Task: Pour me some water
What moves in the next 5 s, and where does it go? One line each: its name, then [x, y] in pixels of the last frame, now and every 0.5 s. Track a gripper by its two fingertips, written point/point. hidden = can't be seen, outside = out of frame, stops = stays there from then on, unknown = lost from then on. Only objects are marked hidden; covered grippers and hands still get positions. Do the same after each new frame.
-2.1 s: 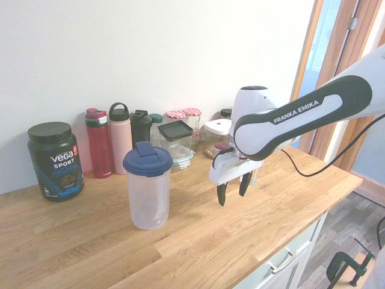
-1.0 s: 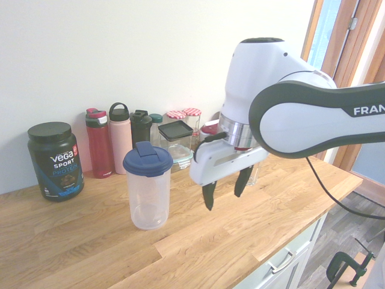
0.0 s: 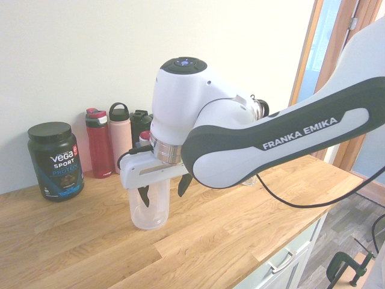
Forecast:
clear pitcher with blue lid: [148, 186] [148, 186] [148, 186] [144, 186] [140, 186] [153, 180] [193, 169] [245, 170] [297, 170] [312, 155] [307, 149]
robot gripper: [147, 207]/[180, 196] [143, 202]/[175, 193] [141, 199]/[168, 192] [142, 197]/[160, 192] [146, 195]/[158, 192] [162, 186]/[172, 183] [209, 170]/[215, 166] [264, 166]/[266, 164] [318, 163]/[317, 161] [333, 144]/[331, 143] [323, 135]/[321, 133]

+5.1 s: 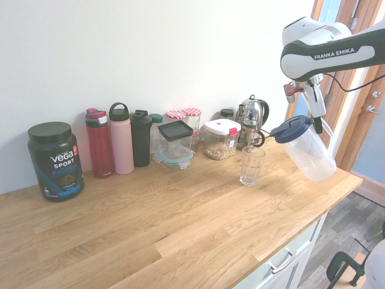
clear pitcher with blue lid: [305, 148] [302, 146] [298, 148] [297, 148] [304, 155] [295, 171] [258, 174] [215, 182] [188, 184] [166, 187] [163, 186]
robot gripper: [319, 134]/[318, 132] [315, 131]/[313, 129] [310, 133]/[308, 131] [311, 134]/[310, 132] [322, 143]/[321, 142] [313, 166]/[315, 164] [275, 178]/[281, 175] [228, 191]/[237, 187] [199, 195]/[208, 190] [175, 198]/[186, 194] [175, 201]/[188, 198]

